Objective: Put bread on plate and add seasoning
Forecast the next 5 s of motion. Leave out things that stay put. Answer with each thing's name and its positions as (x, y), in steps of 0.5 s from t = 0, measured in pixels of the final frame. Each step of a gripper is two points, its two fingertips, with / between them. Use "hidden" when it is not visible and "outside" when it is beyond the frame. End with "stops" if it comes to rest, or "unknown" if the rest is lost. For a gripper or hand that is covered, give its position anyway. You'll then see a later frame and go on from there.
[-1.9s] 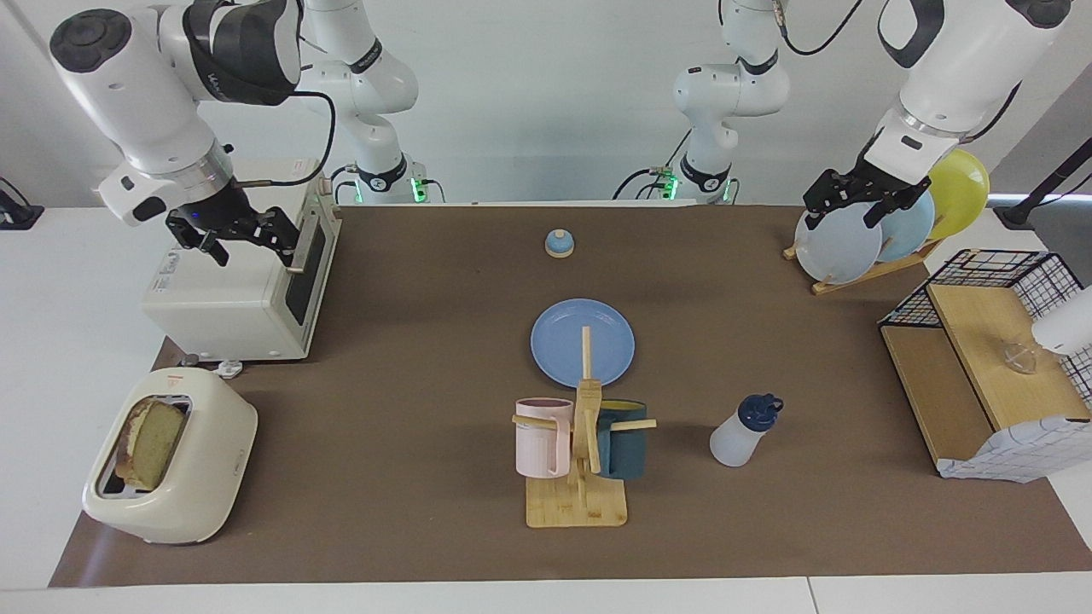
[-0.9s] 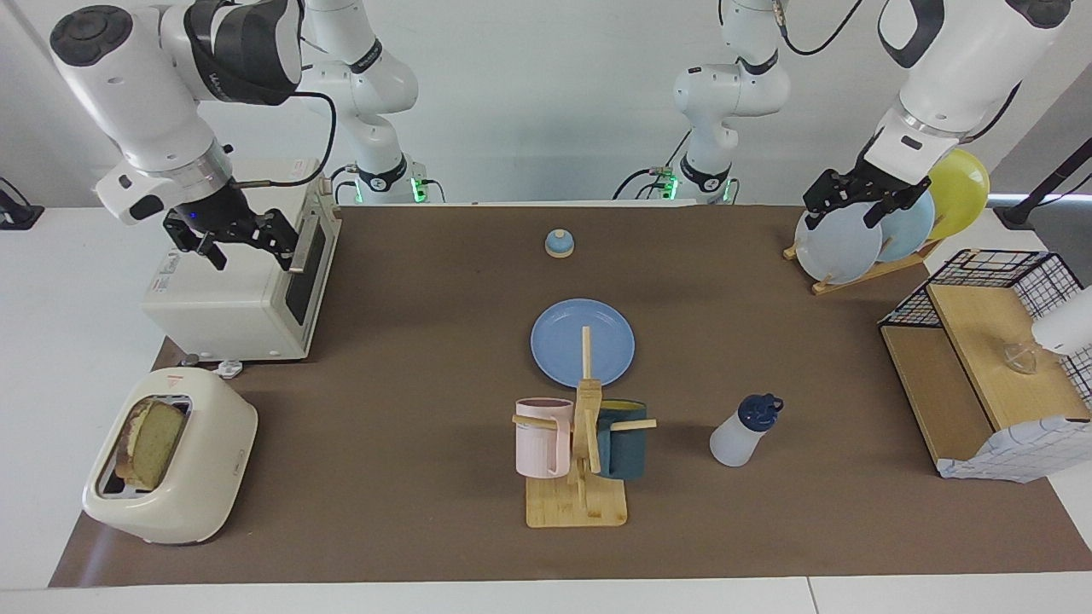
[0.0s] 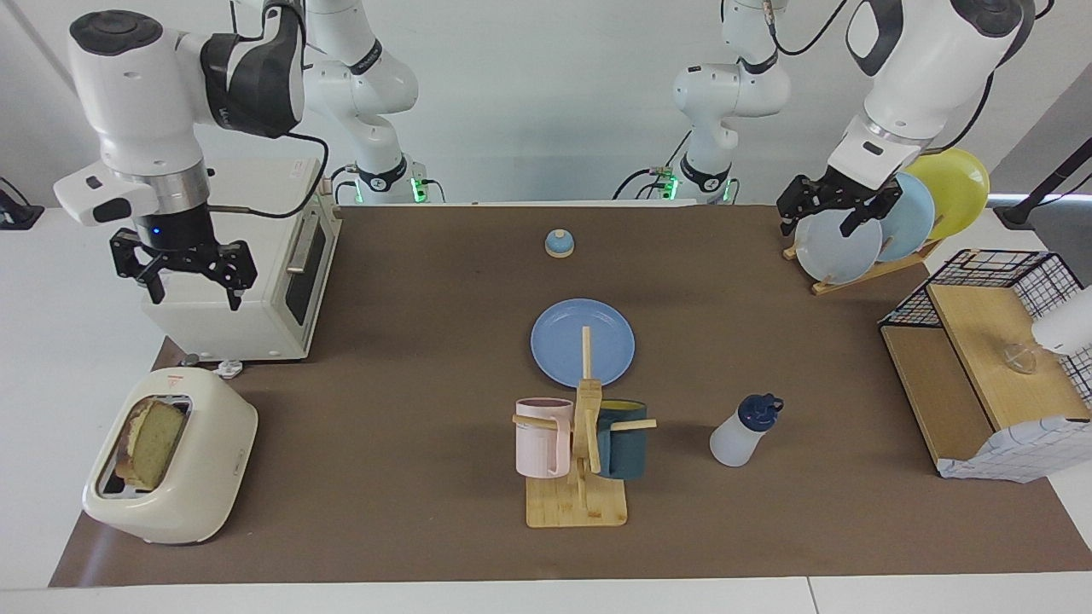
slice of bread: (150, 449) (150, 449) (150, 449) (146, 449) (143, 449) (145, 442) (195, 391) (366, 345) (481, 322) (549, 323) (580, 332)
robot's left gripper: (790, 230)/(846, 230) (757, 251)/(811, 254) (714, 280)/(766, 284) (696, 296)/(745, 300) (693, 311)/(740, 315) (686, 335)/(731, 340) (675, 346)/(720, 351) (669, 355)/(714, 361) (689, 369)/(737, 373) (712, 383)/(762, 386) (723, 401)/(775, 401)
robot's right gripper: (162, 301)/(234, 307) (117, 361)/(188, 370) (114, 399)/(185, 407) (112, 409)/(158, 413) (124, 413)/(138, 414) (127, 407)/(133, 407) (172, 349)/(178, 349) (346, 305)/(351, 305) (465, 288)/(469, 288) (533, 294)/(537, 294) (574, 304)/(577, 304)

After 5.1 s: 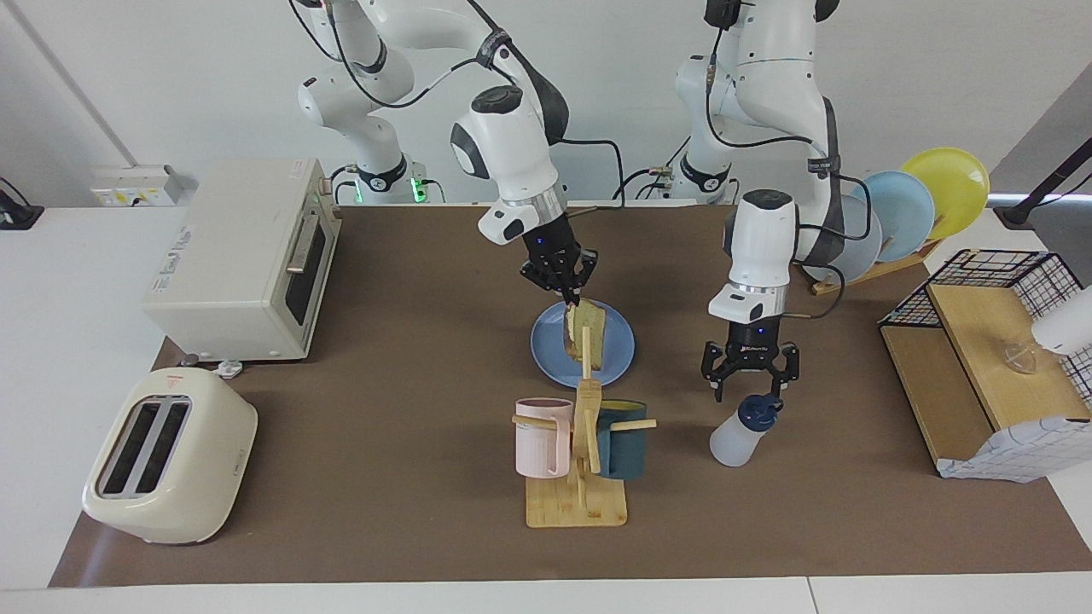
slice of bread: (584, 333) (577, 334) (571, 333) (564, 336) stops
seasoning bottle with blue cap: (742, 432) (742, 432) (742, 432) (742, 432) (742, 432) (745, 433) (747, 433) (748, 433) (751, 434) (758, 434) (769, 416)
robot's left gripper: (723, 401)/(775, 402) (705, 410)/(756, 410) (717, 419)/(766, 417) (714, 431)/(762, 426) (724, 441)/(773, 435) (725, 448)/(775, 441) (724, 451)/(774, 444) (730, 453)/(769, 447) (739, 455)/(762, 452) (746, 458)/(768, 455) (760, 435)/(783, 433)
robot's right gripper: (574, 305)/(577, 305) (562, 311)/(565, 311) (550, 307)/(553, 307) (533, 310)/(548, 309) (517, 306)/(561, 303) (482, 309)/(531, 306) (436, 302)/(490, 298) (388, 230)/(448, 228) (369, 217)/(429, 216) (370, 223)/(430, 221) (388, 223)/(446, 218)

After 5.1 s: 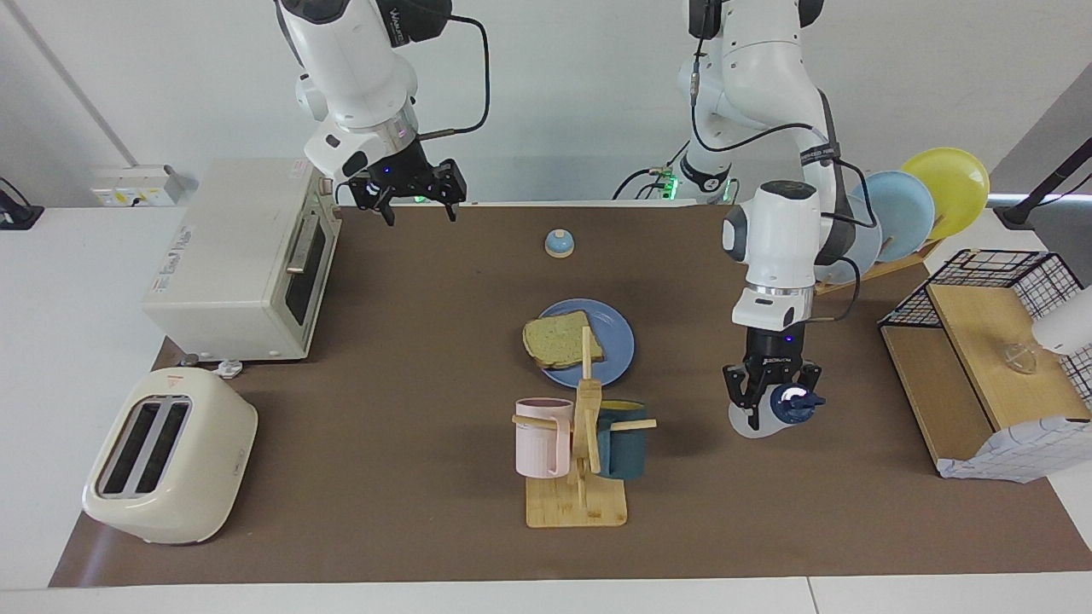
seasoning bottle with blue cap: (771, 409) (773, 370) (755, 321) (705, 282) (667, 250) (651, 232) (645, 227) stops
robot's left gripper: (757, 428)/(781, 427) (754, 385)/(781, 388) (738, 332)/(764, 340) (690, 289)/(711, 302) (652, 253)/(668, 269) (643, 234)/(653, 252) (641, 231)/(647, 250) stops
robot's right gripper: (396, 222)/(453, 218) (436, 227)/(486, 226) (459, 225)/(501, 229) (489, 226)/(533, 226) (488, 227)/(531, 227) (501, 220)/(543, 217) (556, 195)/(593, 186) (574, 192)/(608, 182) (587, 192)/(615, 183) (589, 202)/(614, 194) (594, 202)/(610, 196)

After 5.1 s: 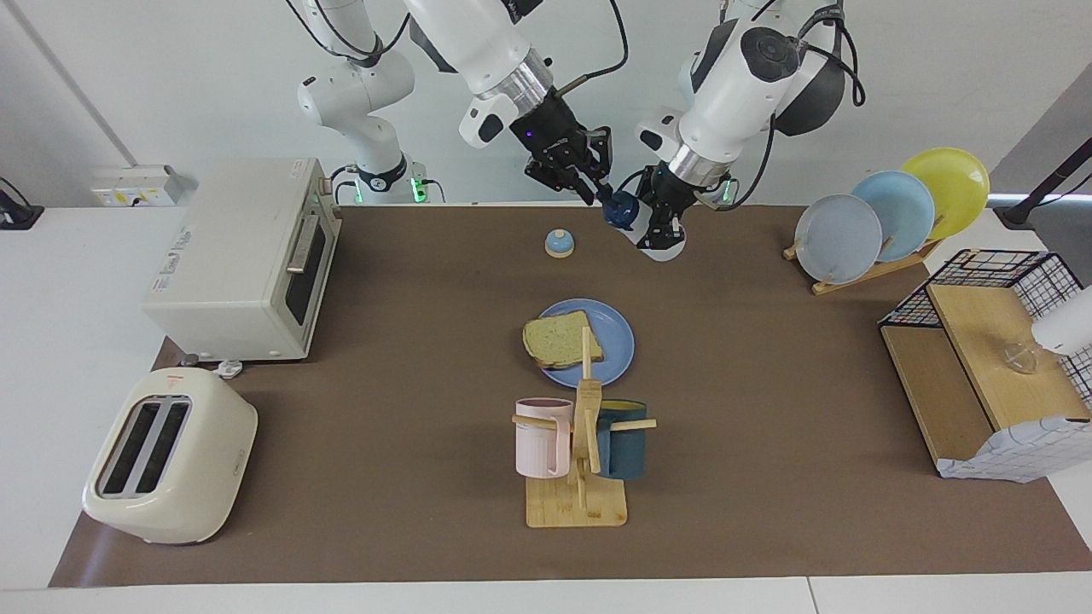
robot's right gripper: (594, 202)/(610, 196) (599, 201)/(606, 198) (597, 207)/(603, 205) (590, 214)/(596, 212) (584, 218)/(591, 216) (585, 221)/(592, 219) (586, 223)/(590, 223) (587, 225)/(590, 225) (545, 235)/(576, 233) (401, 251)/(455, 246) (293, 223)/(352, 225)

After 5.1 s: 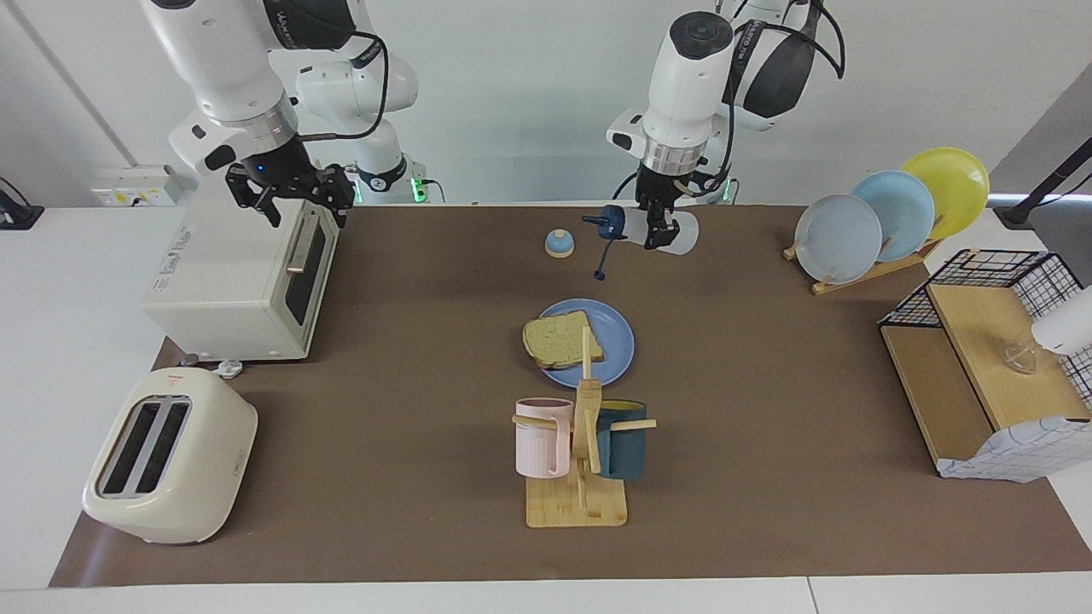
seasoning bottle with blue cap: (648, 229) (654, 242) (665, 254) (665, 260) (658, 267) (656, 267) (658, 260) (643, 254) (613, 237) (647, 263) (661, 279)
robot's left gripper: (645, 232)/(652, 249) (650, 248)/(656, 265) (668, 258)/(674, 274) (671, 262)/(676, 279) (669, 262)/(674, 278) (664, 271)/(669, 287) (672, 256)/(677, 272) (657, 258)/(661, 273) (625, 232)/(626, 246) (651, 253)/(653, 267) (688, 286)/(693, 301)
robot's right gripper: (280, 223)/(341, 224) (252, 231)/(314, 233) (239, 233)/(301, 236) (237, 232)/(299, 235) (211, 232)/(273, 234) stops

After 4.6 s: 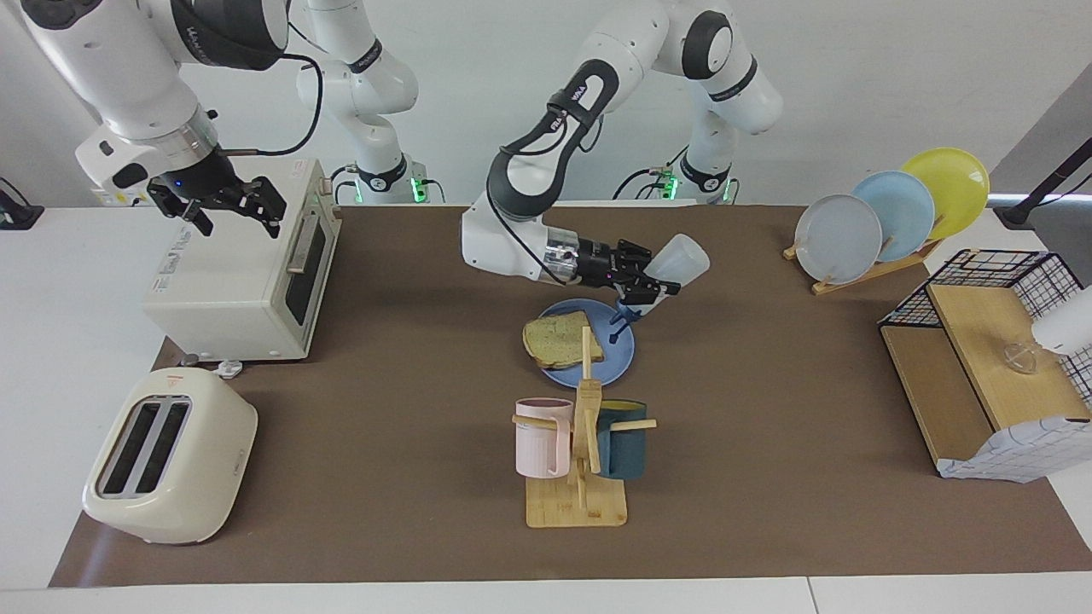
seasoning bottle with blue cap: (664, 276) (660, 280) (637, 261) (651, 271) (661, 289) (622, 264) (667, 236) (739, 204) (761, 216) (773, 267) (797, 295)
robot's left gripper: (674, 273)/(677, 288) (673, 278)/(676, 293) (617, 234)/(616, 247) (675, 280)/(679, 295) (678, 291)/(681, 307) (630, 261)/(630, 275) (676, 238)/(681, 252) (744, 206)/(759, 218) (762, 215)/(784, 226) (770, 271)/(795, 280) (778, 309)/(805, 315)

